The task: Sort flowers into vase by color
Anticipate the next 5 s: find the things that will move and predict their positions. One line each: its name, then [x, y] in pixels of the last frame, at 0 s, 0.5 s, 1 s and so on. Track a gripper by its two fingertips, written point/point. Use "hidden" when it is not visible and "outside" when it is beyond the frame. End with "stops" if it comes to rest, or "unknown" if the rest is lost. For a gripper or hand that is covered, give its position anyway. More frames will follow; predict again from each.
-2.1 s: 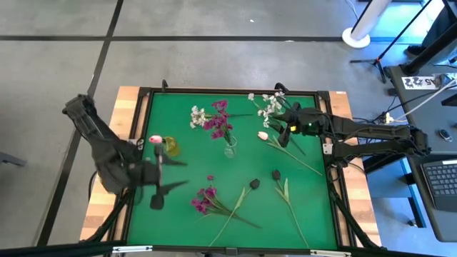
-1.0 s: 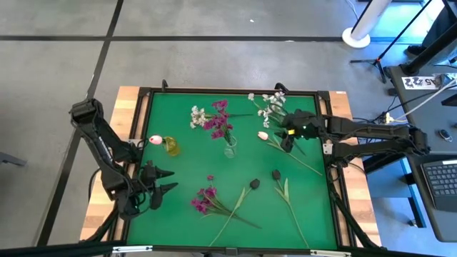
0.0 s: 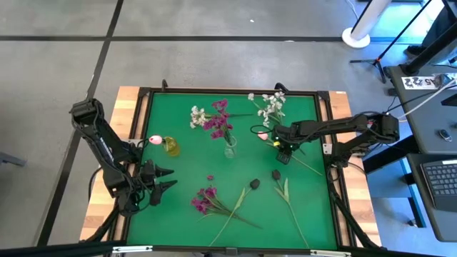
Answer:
pink tulip: [283, 150] [280, 139] [277, 128] [276, 117] [273, 110] [255, 111] [237, 110] [232, 111] [226, 110] [220, 109] [175, 103]
robot's left gripper: [174, 172]/[177, 181] [175, 170]/[178, 179] [178, 173]/[181, 183] [181, 172]/[184, 184] [198, 161]/[200, 175] [218, 131]/[217, 146] [223, 128]/[221, 142] [225, 125]/[226, 136] [226, 130]/[226, 130] [214, 130]/[214, 130] [175, 119]/[175, 119]
robot's right gripper: [282, 152]/[286, 146] [283, 149]/[283, 149] [279, 141]/[279, 140] [274, 117]/[274, 117] [267, 121]/[267, 121] [247, 123]/[247, 123] [229, 120]/[229, 120] [225, 122]/[225, 122] [225, 125]/[224, 123] [238, 149]/[230, 138] [250, 147]/[243, 134]

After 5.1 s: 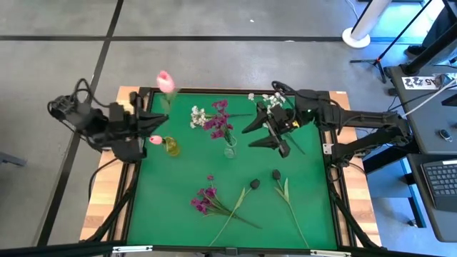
pink tulip: [166, 102] [142, 97] [140, 93] [144, 93] [148, 95] [153, 98] [166, 104] [174, 113] [173, 121] stops
pink tulip: [161, 141] [161, 141] [161, 141] [164, 140] [168, 138] [171, 137] stops
robot's left gripper: [168, 117]/[168, 117] [155, 114]/[155, 114] [150, 105]/[150, 105] [156, 108]/[156, 108] [162, 115]/[162, 115] [158, 110]/[158, 110] [168, 118]/[168, 118] [173, 122]/[173, 122] [168, 121]/[170, 126] [164, 123]/[164, 129] [154, 116]/[153, 123]
robot's right gripper: [248, 146]/[242, 134] [246, 147]/[241, 136] [246, 147]/[241, 135] [247, 150]/[242, 139] [246, 151]/[241, 140] [246, 151]/[242, 141] [246, 151]/[242, 141] [246, 151]/[242, 141] [246, 151]/[242, 141] [248, 153]/[244, 143] [247, 146]/[245, 136]

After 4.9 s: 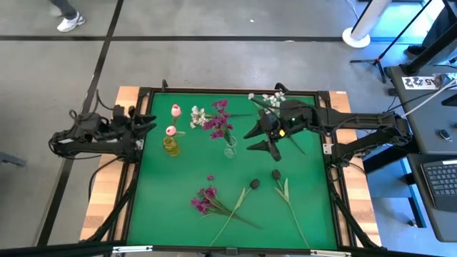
pale pink blossom bunch: [275, 116] [275, 116] [275, 116] [275, 116] [273, 116] [269, 116] [262, 99] [268, 78] [252, 77] [229, 83] [221, 86]
robot's left gripper: [156, 118]/[156, 125] [146, 104]/[147, 111] [146, 103]/[148, 110] [147, 105]/[149, 112] [149, 106]/[150, 113] [149, 106]/[150, 113] [147, 104]/[148, 111] [133, 104]/[129, 114] [178, 113]/[175, 124] [207, 116]/[206, 128] [219, 103]/[222, 114]
robot's right gripper: [246, 149]/[244, 139] [263, 124]/[267, 115] [282, 119]/[288, 114] [283, 127]/[289, 122] [277, 129]/[282, 125] [278, 127]/[278, 126] [269, 112]/[269, 112] [267, 100]/[267, 100] [254, 101]/[254, 101] [230, 109]/[230, 109] [225, 111]/[225, 111]

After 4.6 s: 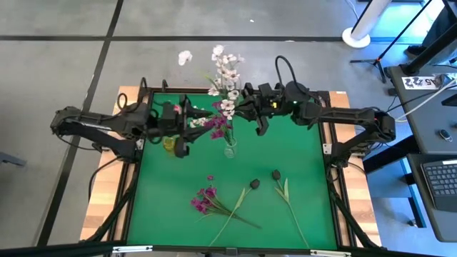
pale pink blossom bunch: [224, 85] [220, 86] [218, 87] [219, 87] [220, 108] [223, 144] [228, 178] stops
robot's left gripper: [211, 114]/[211, 126] [218, 100]/[222, 111] [217, 97]/[219, 104] [218, 101]/[218, 101] [215, 104]/[215, 104] [215, 107]/[215, 107] [199, 114]/[199, 114] [180, 140]/[180, 140] [181, 149]/[181, 149] [169, 141]/[169, 141] [169, 143]/[169, 143]
robot's right gripper: [228, 109]/[228, 109] [225, 111]/[225, 111] [225, 111]/[224, 111] [224, 111]/[224, 111] [227, 118]/[224, 110] [229, 123]/[225, 116] [254, 127]/[252, 124] [257, 160]/[255, 151] [247, 171]/[245, 163] [241, 174]/[239, 166] [238, 169]/[236, 162]

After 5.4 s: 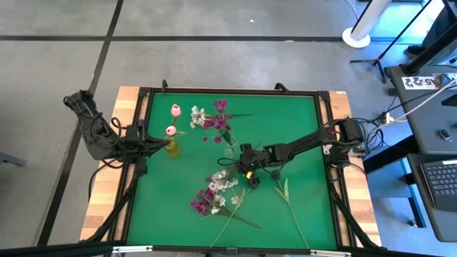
pale pink blossom bunch: [228, 178] [227, 177] [222, 157] [226, 151] [235, 138] [225, 134] [208, 138] [203, 139] [202, 138] [198, 138] [171, 124]
robot's left gripper: [169, 143]/[169, 143] [171, 146]/[171, 146] [172, 147]/[172, 147] [169, 142]/[169, 142] [158, 132]/[158, 133] [189, 133]/[190, 144] [216, 136]/[216, 149] [223, 135]/[223, 149] [224, 139]/[224, 145] [220, 139]/[220, 140] [183, 122]/[183, 122]
robot's right gripper: [238, 171]/[237, 163] [241, 167]/[241, 166] [244, 156]/[244, 156] [253, 153]/[253, 153] [256, 142]/[256, 142] [246, 140]/[246, 140] [229, 144]/[229, 144] [227, 145]/[227, 145] [226, 144]/[226, 144] [228, 151]/[226, 142] [241, 153]/[236, 137]

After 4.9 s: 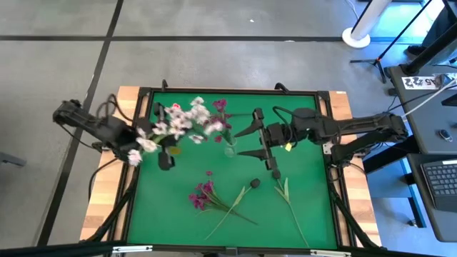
pale pink blossom bunch: [176, 128] [151, 109] [141, 88] [99, 98] [134, 103] [135, 106] [143, 106] [142, 107] [139, 108] [147, 113] [148, 117]
robot's left gripper: [192, 126]/[192, 126] [172, 105]/[172, 105] [167, 89]/[167, 89] [118, 97]/[118, 97] [154, 108]/[154, 108] [148, 113]/[148, 113] [157, 115]/[157, 115] [152, 114]/[152, 114] [152, 114]/[152, 114] [160, 118]/[160, 118] [161, 120]/[162, 127]

